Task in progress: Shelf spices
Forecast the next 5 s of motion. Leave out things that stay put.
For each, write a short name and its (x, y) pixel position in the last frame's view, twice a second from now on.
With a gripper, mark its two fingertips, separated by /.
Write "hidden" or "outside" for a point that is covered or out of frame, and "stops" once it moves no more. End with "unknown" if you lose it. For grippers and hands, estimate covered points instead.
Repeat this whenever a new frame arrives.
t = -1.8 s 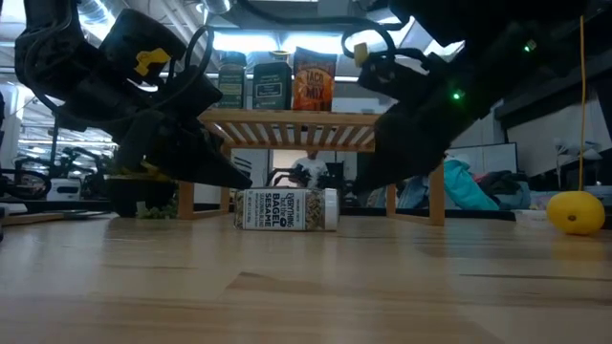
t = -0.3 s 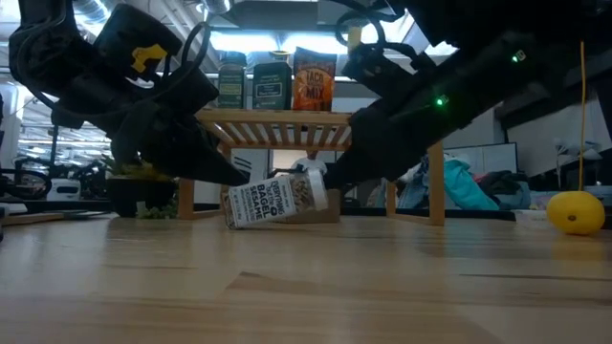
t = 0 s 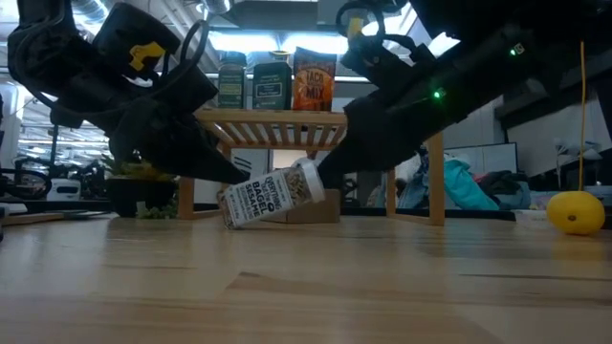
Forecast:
bagel seasoning jar: (271, 194) (274, 175) (280, 175) (280, 175) (280, 175) (280, 175) (280, 175) (279, 175) (275, 175) stops
robot's left gripper: (232, 207)/(232, 207) (214, 227)/(214, 227) (211, 230)/(211, 230) (215, 145)/(215, 145) (170, 115)/(170, 115) (159, 128)/(159, 128) (159, 124)/(159, 124) (157, 129)/(157, 129) stops
robot's right gripper: (312, 168)/(312, 168) (280, 115)/(280, 115) (276, 112)/(277, 112) (355, 26)/(355, 26) (432, 123)/(432, 123) (378, 161)/(379, 162) (372, 145)/(372, 170) (308, 186)/(317, 205) (287, 217)/(304, 222) (278, 201)/(297, 206) (265, 177)/(283, 184)

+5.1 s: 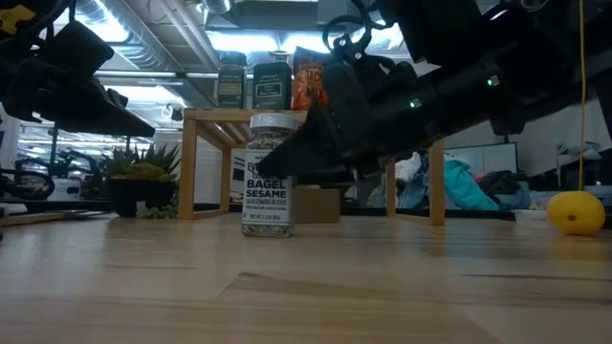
bagel seasoning jar: (271, 176) (272, 134) (273, 91) (319, 51) (376, 25) (362, 54) (357, 73) (359, 83) stops
robot's left gripper: (154, 131)/(154, 131) (154, 130)/(154, 130) (154, 130)/(154, 130) (154, 131)/(154, 131) (154, 131)/(154, 131) (154, 131)/(154, 131) (154, 131)/(154, 131) (153, 130)/(153, 130) (153, 130)/(153, 130) (153, 127)/(153, 127) (160, 42)/(160, 42)
robot's right gripper: (261, 170)/(280, 180) (257, 171)/(273, 180) (249, 123)/(263, 139) (319, 15)/(325, 26) (371, 32)/(375, 37) (356, 51)/(358, 58) (352, 72)/(353, 79) (353, 82)/(354, 91) (348, 72)/(350, 85) (375, 3)/(370, 26) outside/(429, 18)

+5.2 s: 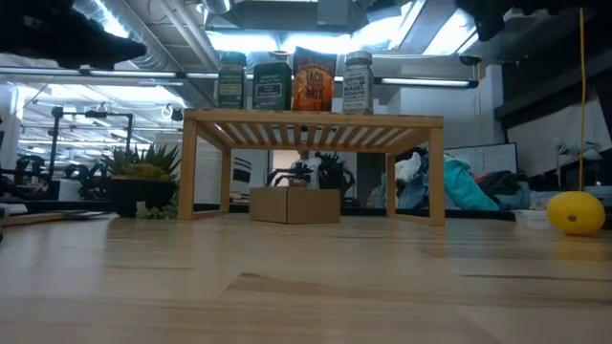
robot's left gripper: (148, 50)/(148, 50) (136, 48)/(136, 48) (139, 62)/(139, 62) (139, 59)/(139, 59) (140, 59)/(139, 59) (140, 59)/(139, 59) (140, 59)/(139, 59) (139, 58)/(139, 58) (140, 58)/(139, 58) (140, 59)/(140, 59) (153, 71)/(153, 71)
robot's right gripper: outside/(452, 2) outside/(477, 32) (532, 13)/(482, 44) (500, 81)/(466, 103) (498, 105)/(467, 123) (499, 108)/(468, 127) (499, 109)/(468, 127) (536, 77)/(486, 100) (566, 26)/(504, 55) (552, 40)/(497, 67) (513, 63)/(479, 84)

